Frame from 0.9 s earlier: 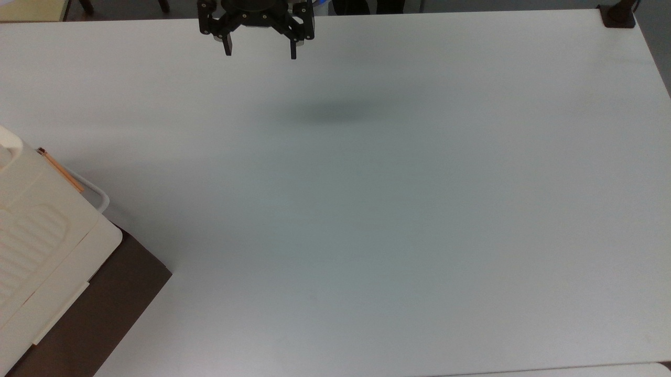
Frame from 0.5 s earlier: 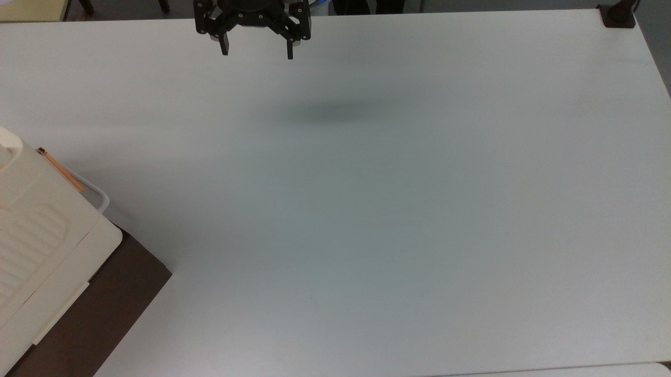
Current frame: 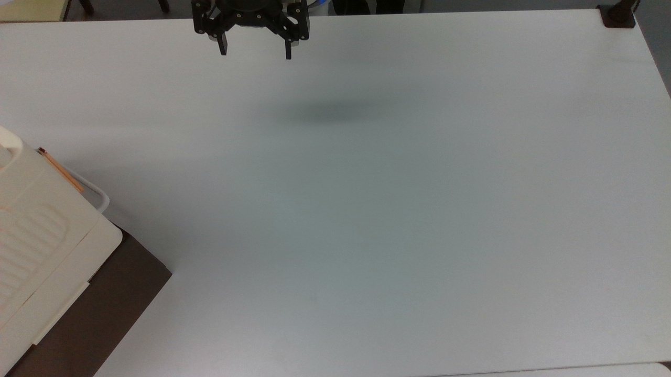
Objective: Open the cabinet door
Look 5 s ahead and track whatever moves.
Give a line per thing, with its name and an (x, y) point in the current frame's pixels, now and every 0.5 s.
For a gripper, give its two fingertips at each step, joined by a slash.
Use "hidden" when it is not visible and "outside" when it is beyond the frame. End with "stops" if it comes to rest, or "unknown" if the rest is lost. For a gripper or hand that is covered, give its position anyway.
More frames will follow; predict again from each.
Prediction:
cream cabinet door with orange handle: (52, 165) (52, 165) (52, 165) (52, 165) (52, 165) (52, 165) (52, 165) (52, 166) (51, 165) (49, 158) (52, 125)
gripper: (229, 52)/(288, 56) (210, 51)/(269, 58) (143, 59)/(201, 80) (80, 84)/(133, 115) (50, 116)/(100, 152) (28, 138)/(76, 172) (28, 146)/(74, 177) (41, 160)/(65, 176) (43, 164)/(56, 173) (58, 164)/(67, 169) (88, 127)/(98, 134)

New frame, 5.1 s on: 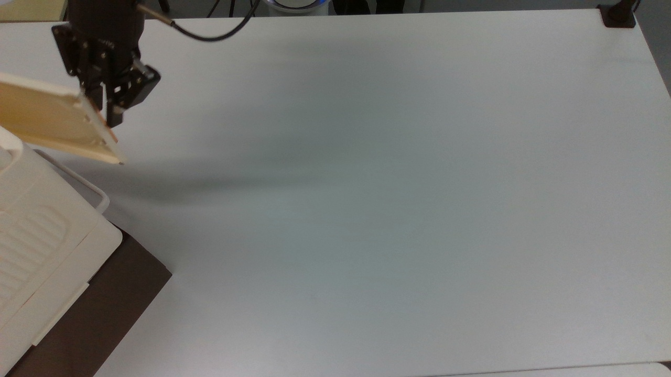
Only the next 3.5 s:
cream cabinet door with orange handle: (52, 117) (55, 109) (55, 108) (55, 107) (56, 100) (58, 77) (47, 46) (31, 32)
gripper: (97, 112)/(114, 124) (175, 32)/(234, 56) (156, 19)/(224, 39) (74, 53)/(138, 76) (48, 98)/(107, 125) (53, 85)/(115, 110) (65, 46)/(131, 64) (113, 47)/(175, 62)

